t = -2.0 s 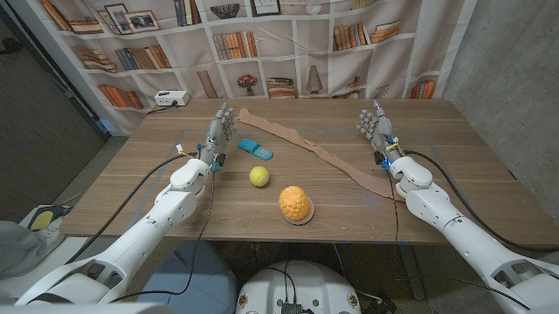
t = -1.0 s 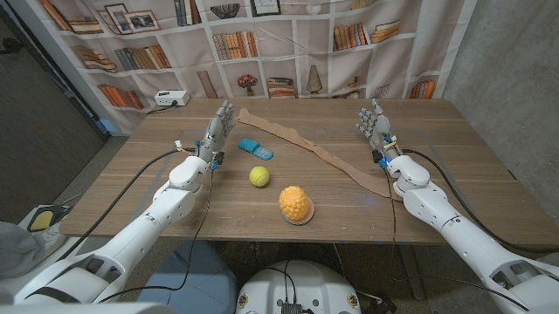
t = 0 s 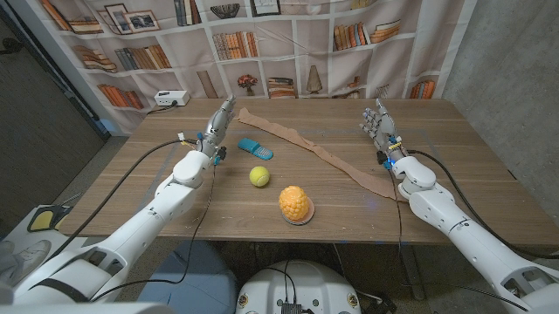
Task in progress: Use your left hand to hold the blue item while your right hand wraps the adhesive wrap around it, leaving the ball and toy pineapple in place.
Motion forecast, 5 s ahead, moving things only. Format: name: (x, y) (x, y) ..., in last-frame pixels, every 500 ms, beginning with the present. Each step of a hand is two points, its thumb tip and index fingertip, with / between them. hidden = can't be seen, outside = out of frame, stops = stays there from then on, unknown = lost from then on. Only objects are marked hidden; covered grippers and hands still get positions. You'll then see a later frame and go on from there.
left robot hand: (234, 99)/(232, 95) (237, 98)/(233, 92) (239, 97)/(234, 89) (242, 97)/(235, 87) (245, 100)/(236, 86) (248, 102)/(239, 85) (249, 104)/(243, 85) (251, 107)/(246, 87) (253, 112)/(249, 89) (255, 116)/(252, 92) (255, 118)/(255, 93)
right robot hand: (377, 99)/(365, 109) (378, 98)/(366, 108) (379, 97)/(367, 107) (380, 97)/(368, 106) (380, 97)/(368, 106) (380, 97)/(368, 106) (382, 96)/(371, 106) (384, 96)/(372, 106) (384, 95)/(373, 105) stops

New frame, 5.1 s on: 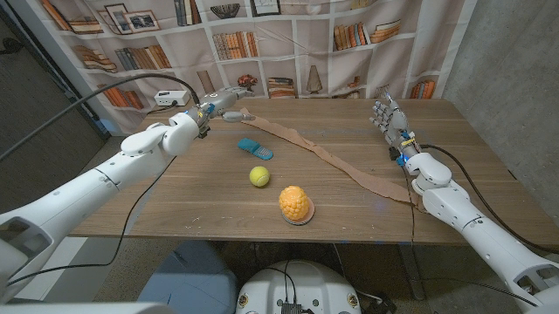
left robot hand: (255, 118)/(255, 93) (253, 120)/(255, 94) (252, 121)/(256, 96) (250, 122)/(255, 98) (248, 123)/(253, 101) (245, 124)/(249, 105) (242, 125)/(246, 107) (242, 127)/(246, 109) (243, 128)/(246, 112) (244, 131)/(248, 114) (242, 134)/(251, 117)

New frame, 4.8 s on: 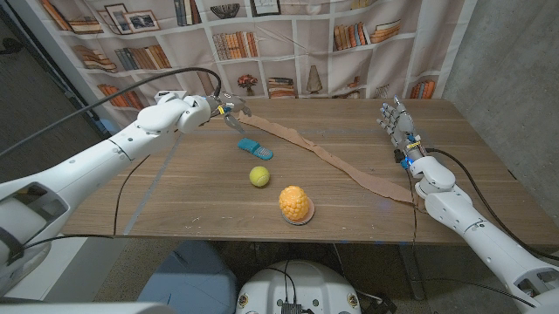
left robot hand: (244, 133)/(250, 116) (240, 136)/(252, 120) (238, 139)/(252, 123) (236, 140)/(250, 126) (235, 140)/(250, 126) (235, 142)/(250, 129) (237, 145)/(251, 132) (239, 147)/(253, 134) (240, 149)/(254, 137) (242, 152)/(255, 139) (243, 154)/(255, 140)

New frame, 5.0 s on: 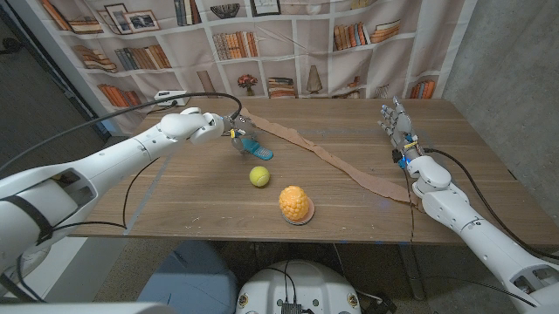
blue toy phone: (255, 148) (256, 148) (258, 148) (257, 147) (257, 147) (264, 146) (268, 137) (271, 126) (271, 122) (270, 119) (271, 117)
left robot hand: (243, 154)/(255, 140) (245, 154)/(254, 140) (246, 154)/(253, 140) (246, 154)/(252, 140) (247, 154)/(254, 140) (252, 152)/(258, 138) (258, 145)/(262, 132) (261, 134)/(263, 120) (261, 130)/(262, 116) stops

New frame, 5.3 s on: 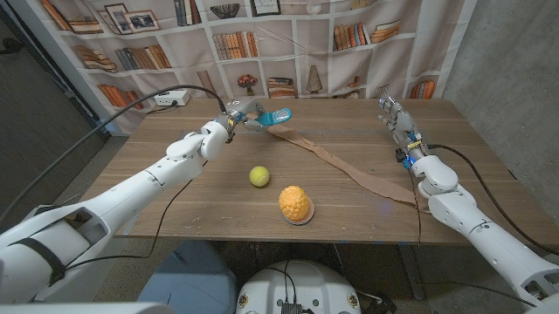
blue toy phone: (273, 117) (280, 114) (285, 111) (288, 111) (286, 113) stops
left robot hand: (265, 128)/(264, 113) (272, 126)/(270, 110) (277, 122)/(274, 106) (280, 122)/(278, 106) (279, 125)/(276, 108) (277, 127)/(274, 110) (277, 128)/(273, 111) stops
right robot hand: (386, 92)/(381, 96) (384, 98)/(385, 96) (389, 99)/(391, 98) (396, 99)/(397, 96) (394, 104)/(397, 98) (393, 112)/(397, 103) (393, 117)/(398, 108) (394, 123)/(400, 113) (394, 129)/(401, 118) (394, 135)/(401, 123) (395, 140)/(402, 127)

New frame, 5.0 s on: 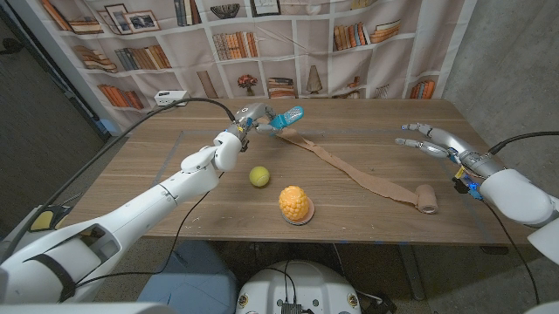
right robot hand: (395, 140)/(402, 127) (396, 147)/(403, 131) (397, 154)/(405, 135) (398, 161)/(405, 141) (401, 169)/(406, 147) (404, 177)/(408, 152) (408, 183)/(411, 156) (414, 191)/(415, 161) (418, 197)/(418, 166) (421, 202)/(420, 170) (423, 207)/(422, 175)

